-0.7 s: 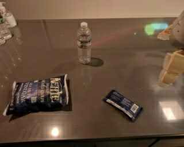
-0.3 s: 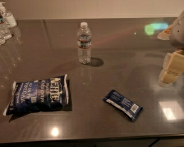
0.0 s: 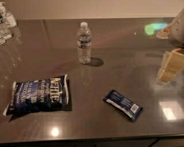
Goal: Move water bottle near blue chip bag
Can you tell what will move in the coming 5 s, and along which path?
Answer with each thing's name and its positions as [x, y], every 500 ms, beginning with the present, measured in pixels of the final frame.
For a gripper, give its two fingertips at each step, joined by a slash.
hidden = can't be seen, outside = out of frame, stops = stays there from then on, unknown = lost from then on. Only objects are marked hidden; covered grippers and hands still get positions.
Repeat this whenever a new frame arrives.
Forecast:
clear plastic water bottle: [84, 44] [84, 44] [84, 44] [84, 44] [84, 44] [84, 44] [84, 44] [82, 42] [74, 36] [67, 31] [65, 30]
robot gripper: [160, 83]/[158, 36] [150, 76]/[151, 32] [138, 69]/[144, 30] [124, 62]/[133, 28] [112, 56]/[123, 26] [100, 51]/[113, 24] [92, 51]/[104, 24] [83, 51]/[94, 25] [75, 50]/[85, 23] [68, 49]/[76, 23] [67, 48]/[74, 23]

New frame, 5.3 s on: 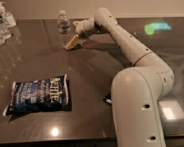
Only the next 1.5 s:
clear plastic water bottle: [64, 30] [63, 26] [59, 25] [54, 25]
robot gripper: [67, 48]/[73, 22] [64, 46]/[71, 20] [62, 41]/[69, 13] [61, 38]/[67, 7]

